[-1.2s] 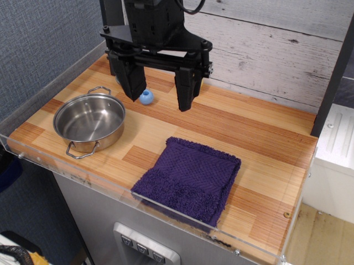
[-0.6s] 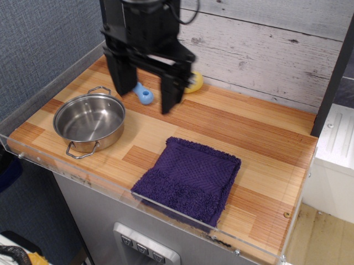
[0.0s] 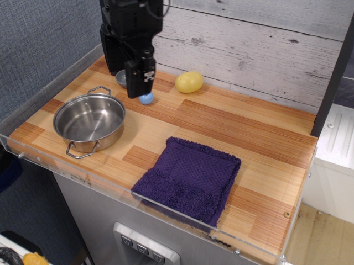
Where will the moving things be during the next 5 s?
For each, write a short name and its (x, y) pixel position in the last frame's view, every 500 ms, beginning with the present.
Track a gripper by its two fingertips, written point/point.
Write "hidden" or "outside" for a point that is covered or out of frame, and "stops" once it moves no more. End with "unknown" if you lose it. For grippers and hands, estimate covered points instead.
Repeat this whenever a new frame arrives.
yellow toy potato: (189, 82) (189, 82) (189, 82) (189, 82) (189, 82) (190, 82) (190, 82) (193, 73) (196, 62) (221, 79) (234, 104)
black robot gripper: (115, 74)/(134, 98) (139, 64)/(156, 88) (163, 55)/(178, 79) (180, 67)/(195, 90) (170, 68)/(185, 90) (174, 74)/(188, 94) (179, 80)/(190, 97) (183, 75)/(194, 90) (187, 63)/(199, 79) (214, 82)/(222, 99) (229, 108)/(232, 126)

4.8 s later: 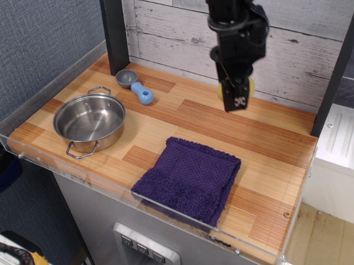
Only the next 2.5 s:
yellow toy potato: (236, 89) (232, 128) (243, 167) (253, 198) (260, 203) (264, 200)
black robot gripper: (230, 93)/(236, 110) (227, 130)/(225, 150) (240, 168)/(235, 190) (249, 199)/(245, 222) (256, 204)/(252, 227) (260, 203)/(257, 226)

